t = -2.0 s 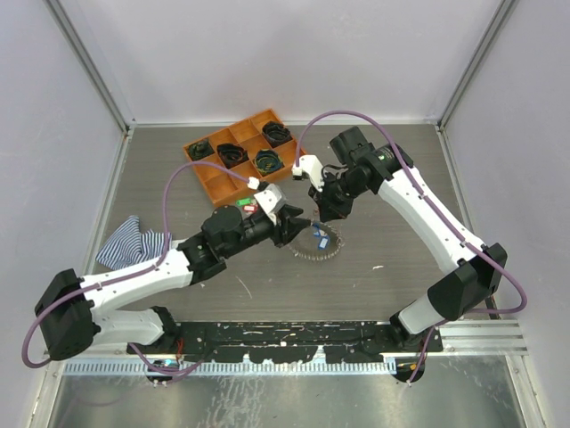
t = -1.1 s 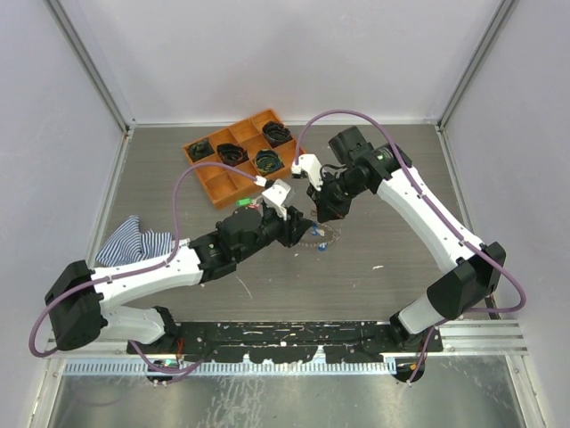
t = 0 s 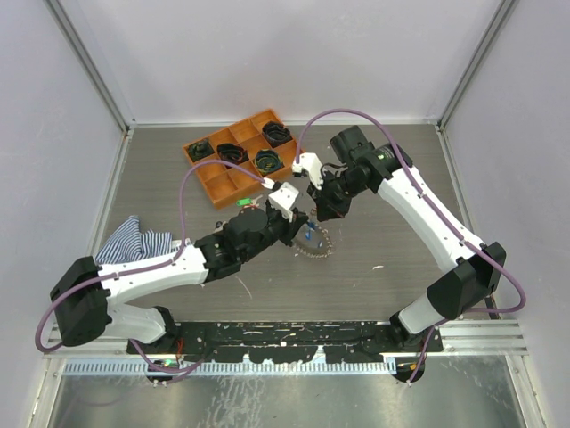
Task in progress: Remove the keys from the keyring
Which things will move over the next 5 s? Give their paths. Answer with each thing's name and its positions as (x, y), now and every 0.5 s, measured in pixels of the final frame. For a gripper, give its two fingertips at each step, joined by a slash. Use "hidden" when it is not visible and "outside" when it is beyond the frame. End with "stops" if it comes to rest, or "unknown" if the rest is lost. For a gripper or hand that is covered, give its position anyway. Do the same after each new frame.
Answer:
robot's left gripper: (305, 214)/(306, 215) (304, 215)/(305, 215) (306, 220)/(307, 220) (305, 220)/(305, 221) (305, 219)/(305, 220) (306, 220)/(306, 221) (307, 220)/(307, 221) (307, 219)/(308, 220) (306, 219)/(307, 220) (309, 222)/(310, 223) (293, 226)/(299, 239)

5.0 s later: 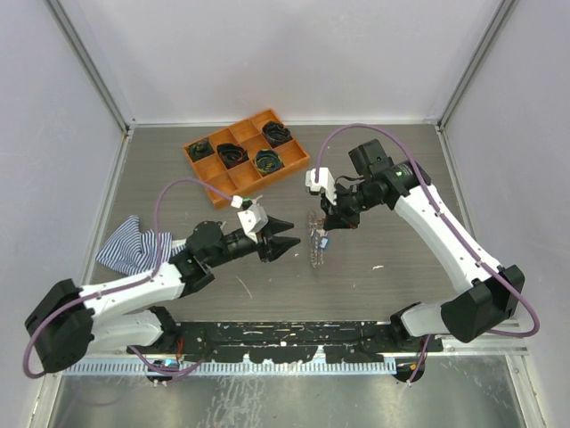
robot's left gripper: (294, 226)/(300, 239) (302, 235)/(305, 246) (307, 225)/(308, 231) (309, 230)/(310, 236) (312, 238)/(313, 242) (311, 240)/(312, 245) (313, 234)/(315, 240) (313, 232)/(315, 238) stops

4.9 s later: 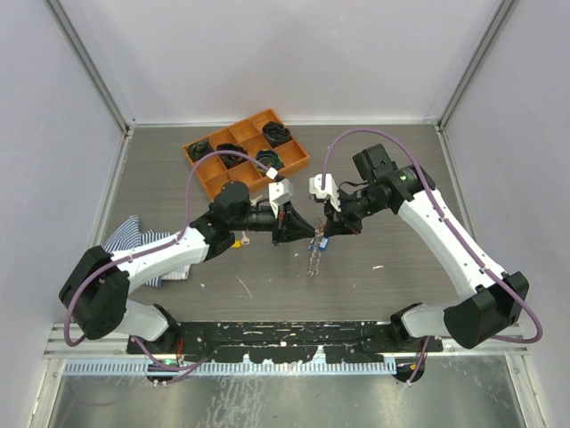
large metal keyring with blue-tagged keys: (316, 248) (319, 249) (319, 248) (315, 249) (314, 254) (314, 256) (314, 258) (321, 257) (321, 256) (323, 257) (326, 258)
robot's left gripper: (315, 232)/(315, 234) (317, 234)/(318, 237) (318, 235)/(318, 236) (317, 239)/(317, 240) (315, 241)/(314, 242) (314, 242)/(313, 243) (314, 245)/(314, 246) (316, 245)/(316, 246) (317, 247)/(317, 248) (322, 246)/(322, 247) (326, 247)/(325, 247)

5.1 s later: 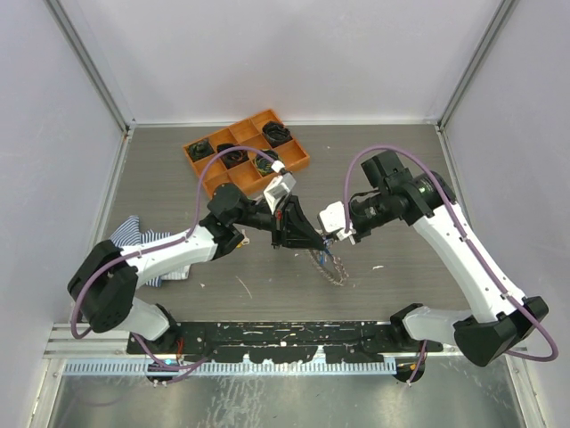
large metal keyring with blue-tagged keys: (328, 259) (328, 258) (324, 259) (319, 264) (324, 258) (326, 255) (323, 253) (317, 249) stops
robot's left gripper: (326, 247)/(326, 247) (326, 247)/(326, 248) (315, 251)/(315, 252) (316, 253)/(316, 254) (315, 251)/(315, 253) (315, 255)/(314, 262) (306, 248)/(306, 259) (313, 246)/(315, 255) (311, 238)/(314, 245) (317, 247)/(317, 253) (316, 243)/(318, 251)

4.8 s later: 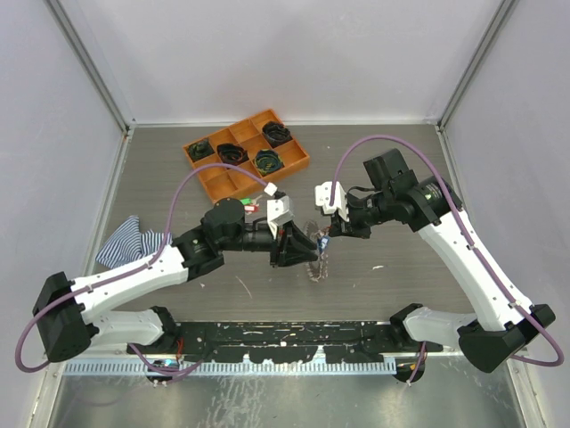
robot's left gripper: (316, 247)/(318, 256) (316, 236)/(318, 245) (318, 230)/(322, 241) (322, 231)/(324, 237) (322, 235)/(322, 236) (321, 237)/(321, 238) (319, 238)/(319, 239) (319, 239)/(319, 241) (318, 241)/(318, 243) (316, 239)/(316, 240) (314, 239)/(314, 240)

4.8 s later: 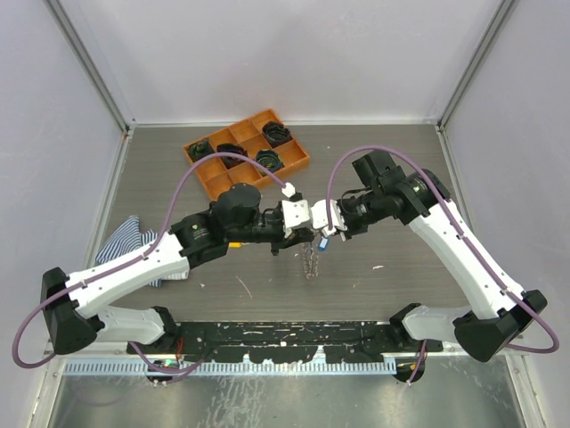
large metal keyring with blue-tagged keys: (310, 247) (309, 246) (310, 245) (308, 250) (307, 255) (306, 256) (305, 256) (304, 254) (304, 255) (306, 256) (305, 265)
robot's left gripper: (314, 238)/(314, 239) (313, 244)/(313, 245) (314, 245)/(314, 247) (312, 248)/(312, 249) (308, 246)/(308, 247) (307, 246)/(307, 247) (306, 248)/(306, 249) (305, 246)/(304, 247) (304, 245)/(304, 246) (305, 245)/(305, 246) (302, 247)/(303, 253)
robot's right gripper: (327, 230)/(326, 230) (325, 235)/(325, 235) (326, 238)/(326, 238) (323, 244)/(322, 244) (320, 243)/(320, 242) (321, 244)/(321, 243) (318, 245)/(318, 245) (316, 245)/(316, 245) (317, 246)/(317, 246) (317, 246)/(317, 246) (315, 251)/(315, 250)

